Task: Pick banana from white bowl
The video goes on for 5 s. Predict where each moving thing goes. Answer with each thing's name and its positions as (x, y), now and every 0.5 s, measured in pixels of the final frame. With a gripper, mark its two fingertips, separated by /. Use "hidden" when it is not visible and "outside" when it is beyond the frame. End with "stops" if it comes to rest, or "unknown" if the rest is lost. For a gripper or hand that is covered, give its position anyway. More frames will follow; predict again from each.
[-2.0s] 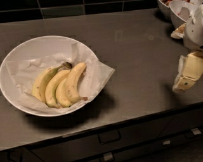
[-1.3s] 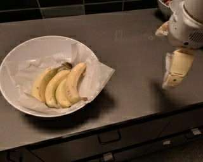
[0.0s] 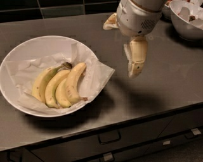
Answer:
robot gripper: (104, 28)/(132, 77) (83, 31)/(117, 74) (70, 33)/(108, 73) (61, 36)/(101, 73) (56, 45)/(96, 78) (55, 46)/(89, 77) (55, 52)/(81, 75) (60, 60)/(76, 74) (62, 64)/(77, 77) (63, 67)/(78, 79) (64, 69)/(77, 80)

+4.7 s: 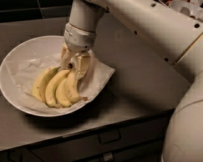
robot gripper: (64, 69)/(77, 79) (64, 70)/(77, 80) (64, 71)/(76, 82) (64, 73)/(76, 83) (65, 74)/(76, 84) (65, 76)/(77, 85) (65, 77)/(78, 85) (65, 77)/(78, 86) (66, 77)/(78, 86) (67, 78)/(77, 86) (68, 78)/(77, 86)

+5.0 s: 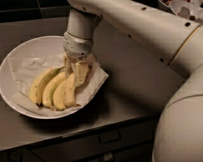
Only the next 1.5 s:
robot gripper: (68, 78)/(77, 86) (69, 77)/(78, 86) (71, 76)/(80, 85) (76, 73)/(84, 82)

